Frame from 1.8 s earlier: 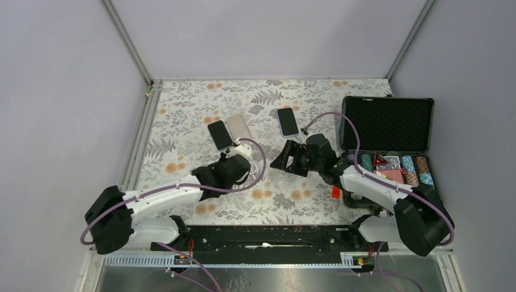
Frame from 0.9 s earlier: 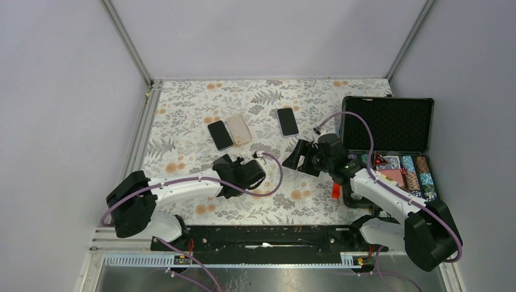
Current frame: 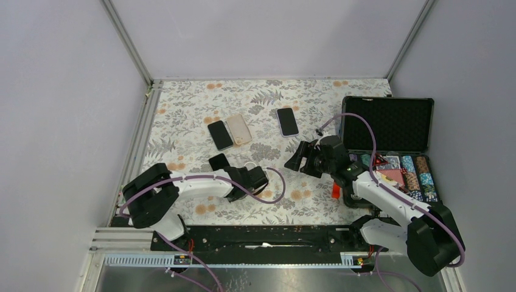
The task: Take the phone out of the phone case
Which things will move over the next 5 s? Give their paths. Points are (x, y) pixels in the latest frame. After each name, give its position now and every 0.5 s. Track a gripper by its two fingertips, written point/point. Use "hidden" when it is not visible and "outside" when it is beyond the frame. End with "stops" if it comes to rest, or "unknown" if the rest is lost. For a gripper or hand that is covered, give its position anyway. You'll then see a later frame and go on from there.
robot's left gripper: (224, 180)/(228, 191) (222, 154)/(241, 172) (226, 146)/(250, 156) (238, 151)/(261, 161) (238, 149)/(261, 160) (238, 150)/(261, 160) (236, 149)/(260, 159) (237, 149)/(260, 159) (246, 154)/(268, 164) (298, 134)/(311, 136) (307, 135)/(318, 132)
robot's right gripper: (286, 165)/(300, 169) (295, 158)/(315, 159) (305, 145)/(326, 146) (310, 144)/(330, 145) (314, 140)/(326, 144) (319, 141)/(325, 144) (314, 136)/(327, 142) (311, 141)/(325, 146) (315, 158)/(329, 161) (327, 151)/(341, 155) (339, 155)/(353, 160)

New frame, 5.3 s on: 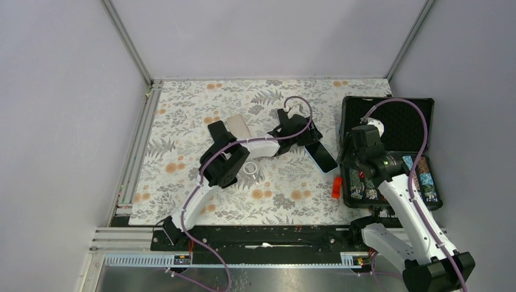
phone in light blue case: (321, 156) (321, 162) (321, 169) (322, 169) (320, 169) (319, 173) (319, 177) stops
robot's left gripper: (311, 138)/(321, 135) (306, 149)/(314, 148) (296, 172)/(303, 172) (294, 150)/(311, 160) (278, 154)/(295, 162) (271, 148)/(289, 158) (287, 157)/(300, 172) (300, 160)/(311, 179) (302, 167)/(311, 187) (306, 167)/(312, 188) (305, 174)/(308, 195)
robot's right gripper: (340, 157)/(354, 161) (338, 157)/(352, 162) (322, 160)/(340, 164) (324, 155)/(340, 159) (318, 153)/(326, 154) (311, 160)/(316, 159) (308, 161)/(318, 159) (323, 154)/(339, 158) stops

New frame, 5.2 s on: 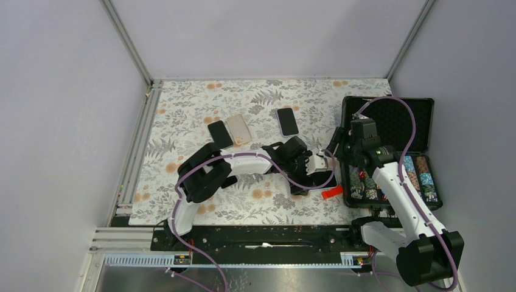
phone in light blue case: (317, 180) (309, 182) (299, 184) (292, 187) (294, 178) (296, 171) (294, 171) (289, 182) (286, 187) (284, 181) (276, 156)
robot's left gripper: (305, 175)/(307, 196) (304, 176)/(309, 195) (292, 178)/(297, 194) (279, 184)/(288, 197) (283, 181)/(294, 188) (283, 181)/(295, 189) (279, 156)/(291, 170) (280, 165)/(286, 178) (287, 180)/(286, 183) (286, 173)/(285, 174) (270, 139)/(270, 140)
robot's right gripper: (325, 152)/(340, 158) (324, 152)/(340, 157) (318, 157)/(334, 162) (305, 172)/(317, 177) (305, 173)/(314, 180) (300, 167)/(301, 168) (302, 153)/(303, 154) (289, 173)/(289, 172) (285, 175)/(286, 174) (284, 170)/(288, 161) (286, 164)/(287, 160)

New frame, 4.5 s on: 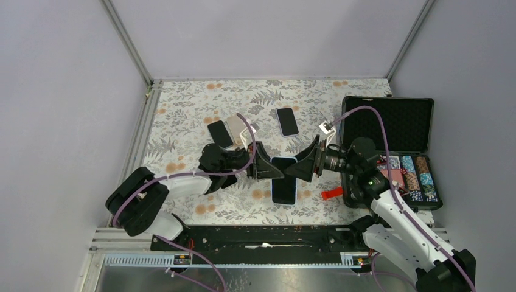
phone in light blue case: (284, 181) (275, 155) (269, 138) (265, 136) (262, 137) (262, 138) (261, 136) (260, 135) (258, 136) (255, 137) (250, 134)
robot's left gripper: (285, 173)/(285, 174) (270, 139)/(270, 139) (266, 130)/(267, 130) (262, 131)/(262, 131) (259, 129)/(259, 129) (258, 131)/(258, 131) (260, 129)/(259, 129) (255, 128)/(255, 128) (254, 129)/(254, 128) (254, 132)/(253, 132) (238, 126)/(236, 126)
robot's right gripper: (284, 170)/(288, 161) (286, 164)/(287, 159) (289, 156)/(289, 154) (290, 151)/(289, 149) (288, 147)/(288, 147) (287, 145)/(287, 145) (286, 145)/(285, 145) (282, 145)/(282, 144) (282, 145)/(282, 144) (280, 152)/(280, 151) (285, 168)/(285, 168)

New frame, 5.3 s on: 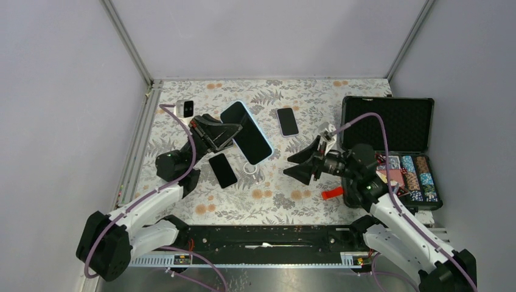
phone in light blue case: (247, 133) (250, 131) (253, 130) (253, 130) (253, 133) (254, 136) (255, 136) (255, 144) (260, 142) (264, 138) (263, 139)
robot's left gripper: (243, 123)/(241, 124) (251, 122)/(249, 122) (251, 122)/(250, 122) (250, 120)/(249, 120) (251, 124)/(250, 124) (253, 128)/(252, 129) (254, 126)/(253, 126) (254, 135)/(253, 135) (264, 127)/(263, 128) stops
robot's right gripper: (284, 170)/(287, 159) (284, 156)/(283, 145) (280, 148)/(277, 141) (276, 144)/(276, 143) (276, 152)/(276, 151) (275, 157)/(275, 156) (278, 150)/(278, 149) (288, 148)/(288, 148) (280, 170)/(284, 154) (276, 168)/(277, 157) (276, 164)/(276, 162)

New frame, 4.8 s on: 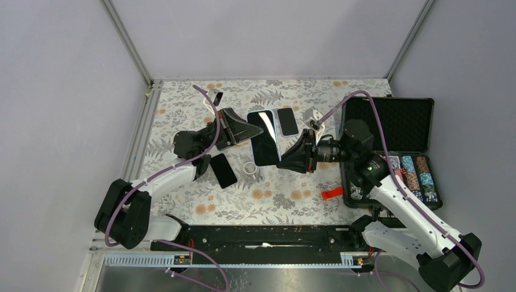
robot's left gripper: (264, 128)/(263, 128) (263, 132)/(263, 132) (264, 133)/(263, 133) (266, 132)/(265, 132) (266, 131)/(265, 132) (266, 132)/(265, 132) (266, 131)/(265, 132) (265, 132)/(265, 133) (269, 135)/(268, 136) (270, 136)/(269, 136) (272, 138)/(271, 138)

